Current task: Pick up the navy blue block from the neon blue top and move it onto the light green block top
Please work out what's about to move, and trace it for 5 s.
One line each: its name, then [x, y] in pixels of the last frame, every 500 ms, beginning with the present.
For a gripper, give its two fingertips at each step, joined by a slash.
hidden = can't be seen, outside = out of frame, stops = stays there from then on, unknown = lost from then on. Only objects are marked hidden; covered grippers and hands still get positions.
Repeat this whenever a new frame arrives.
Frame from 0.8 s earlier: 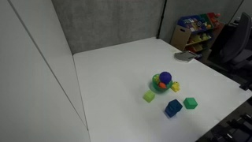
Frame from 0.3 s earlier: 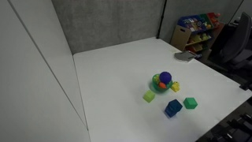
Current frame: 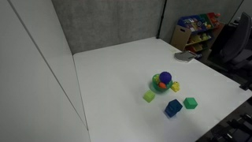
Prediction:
navy blue block: [175, 106] [175, 106] [175, 106] [175, 106] [175, 106] [175, 106] [175, 106] [175, 106] [175, 106] [169, 100] [162, 93]
gripper: outside outside/[234, 54] [216, 62]/[200, 68] [197, 77]/[185, 83] [190, 90]/[179, 95] [189, 98]/[177, 103] [188, 98]/[176, 103] [180, 100]/[169, 105] [175, 104]/[167, 108] [171, 100]/[164, 103] [163, 90]/[156, 93]

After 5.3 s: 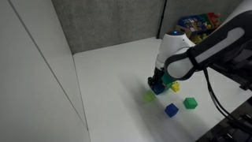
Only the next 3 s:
navy blue block: [158, 88] [152, 91] stops
gripper: [159, 86]/[153, 88] [153, 88]/[147, 91] [152, 88]/[144, 92] [152, 82]/[143, 87] [164, 74]/[154, 79] [185, 71]/[174, 76] [211, 62]/[198, 67]

